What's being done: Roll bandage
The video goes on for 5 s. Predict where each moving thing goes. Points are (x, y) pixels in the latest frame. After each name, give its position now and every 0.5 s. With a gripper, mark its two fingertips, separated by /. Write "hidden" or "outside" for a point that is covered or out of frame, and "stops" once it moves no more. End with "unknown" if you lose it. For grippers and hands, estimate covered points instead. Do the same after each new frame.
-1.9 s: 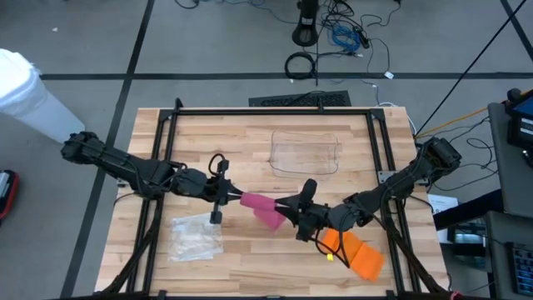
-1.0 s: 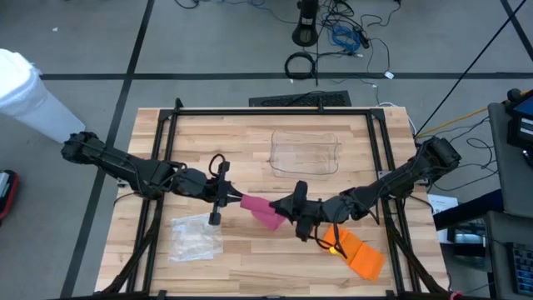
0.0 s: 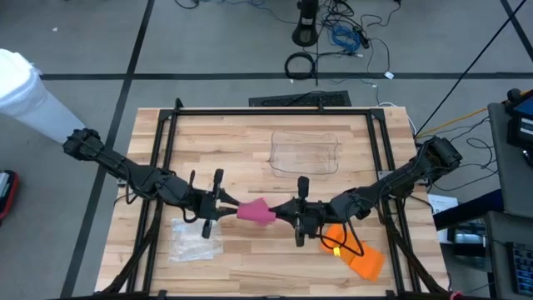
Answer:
pink bandage: (257, 212) (256, 213) (259, 209) (263, 208) (268, 210) (269, 208) (270, 209) (272, 212) (272, 202) (272, 200) (264, 228)
robot's left gripper: (246, 207)/(245, 211) (246, 206)/(246, 207) (247, 201)/(247, 202) (255, 200)/(254, 200) (257, 203)/(257, 203) (256, 191)/(256, 192) (258, 190)/(258, 190) (257, 188)/(257, 189) (258, 193)/(258, 194) (256, 204)/(255, 204) (245, 241)/(244, 241)
robot's right gripper: (268, 209)/(268, 209) (267, 208)/(267, 208) (286, 207)/(289, 192) (277, 214)/(280, 198) (266, 210)/(266, 206) (268, 226)/(268, 226) (271, 236)/(271, 236) (276, 220)/(276, 220) (271, 194)/(271, 194) (268, 178)/(268, 176) (270, 201)/(272, 200)

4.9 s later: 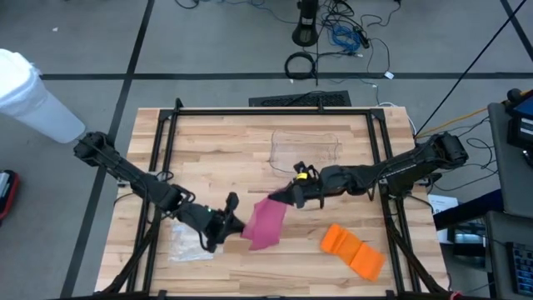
pink bandage: (266, 223) (259, 248) (256, 262) (263, 224) (267, 212) (268, 208) (266, 208) (266, 208) (266, 205) (264, 217) (271, 212)
robot's left gripper: (247, 233)/(247, 233) (241, 255)/(241, 255) (248, 248)/(248, 248) (251, 212)/(251, 213) (253, 200)/(253, 200) (254, 198)/(254, 199) (254, 200)/(254, 201) (254, 200)/(254, 201) (254, 200)/(254, 201) (255, 188)/(255, 189) (257, 199)/(257, 200)
robot's right gripper: (268, 196)/(269, 194) (276, 214)/(276, 209) (291, 206)/(293, 198) (282, 227)/(283, 216) (276, 229)/(278, 219) (278, 229)/(282, 215) (267, 224)/(273, 205) (271, 210)/(272, 209) (268, 213)/(268, 213) (265, 251)/(265, 251) (279, 221)/(279, 221)

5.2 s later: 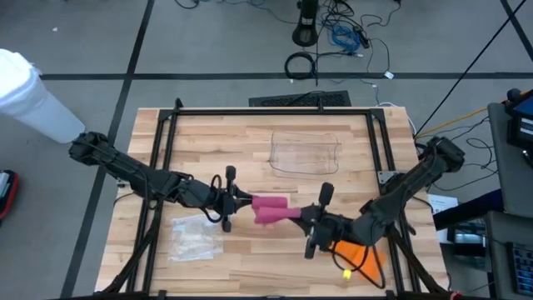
pink bandage: (273, 209) (276, 204) (278, 205) (277, 199) (274, 195) (267, 207) (261, 225) (261, 229) (262, 221) (264, 216) (265, 213)
robot's left gripper: (258, 199)/(258, 200) (261, 181)/(261, 182) (260, 175)/(261, 176) (260, 184)/(260, 186) (257, 207)/(256, 209) (246, 227)/(246, 228) (239, 245)/(239, 246) (244, 231)/(244, 232) (249, 217)/(249, 218) (252, 204)/(252, 205) (254, 209)/(254, 210)
robot's right gripper: (284, 212)/(284, 212) (284, 215)/(284, 215) (288, 238)/(288, 238) (288, 212)/(288, 212) (287, 176)/(287, 176) (288, 174)/(288, 174) (283, 184)/(283, 184) (277, 208)/(277, 208) (271, 224)/(271, 224) (270, 245)/(270, 245) (272, 215)/(272, 215)

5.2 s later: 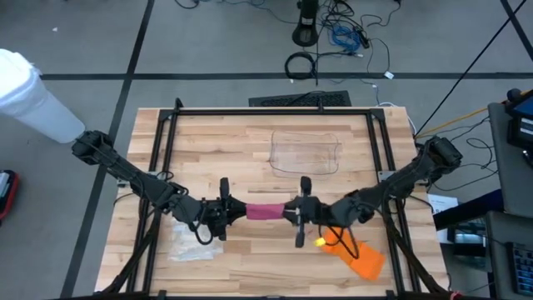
pink bandage: (265, 212) (266, 210) (263, 228) (266, 219) (267, 212) stops
robot's right gripper: (270, 207)/(271, 206) (271, 209)/(272, 200) (285, 197)/(285, 191) (289, 216)/(289, 204) (277, 245)/(277, 234) (272, 230)/(276, 221) (286, 218)/(290, 210) (278, 214)/(279, 205) (272, 211)/(273, 206) (275, 212)/(275, 212) (275, 226)/(275, 226)

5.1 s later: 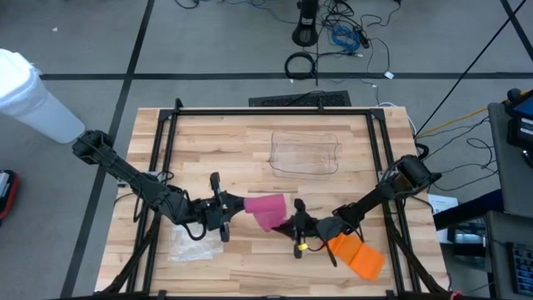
pink bandage: (266, 209) (266, 208) (266, 207) (266, 208) (268, 217) (267, 216) (265, 209) (263, 205) (261, 210) (258, 221) (256, 229)
robot's left gripper: (253, 202)/(253, 203) (253, 202)/(253, 203) (252, 203)/(252, 204) (252, 203)/(252, 204) (252, 200)/(252, 201) (254, 196)/(254, 197) (254, 202)/(253, 204) (253, 204)/(253, 205) (250, 215)/(250, 216) (247, 223)/(246, 224) (245, 226)/(245, 227)
robot's right gripper: (272, 228)/(272, 228) (280, 256)/(279, 246) (285, 219)/(290, 210) (269, 217)/(270, 209) (271, 244)/(271, 244) (262, 256)/(262, 256) (265, 217)/(265, 217) (260, 191)/(260, 191) (257, 193)/(259, 186) (260, 206)/(263, 194) (272, 207)/(277, 193)

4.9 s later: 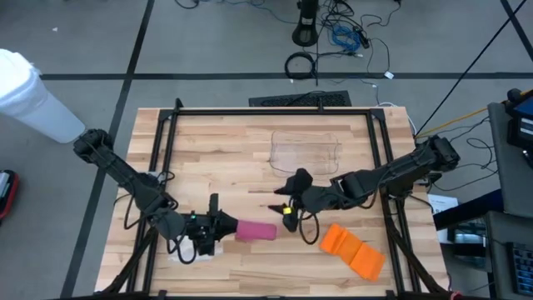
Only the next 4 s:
pink bandage: (256, 231) (259, 223) (263, 215) (265, 209) (265, 210) (264, 212) (263, 215) (263, 212) (264, 206)
robot's left gripper: (245, 226)/(245, 227) (246, 226)/(246, 227) (252, 210)/(252, 211) (254, 207)/(254, 208) stops
robot's right gripper: (269, 206)/(274, 193) (282, 236)/(284, 220) (276, 232)/(277, 216) (271, 213)/(275, 198) (261, 213)/(261, 212) (268, 221)/(268, 221) (266, 238)/(266, 238) (262, 224)/(262, 224) (265, 209)/(265, 209)

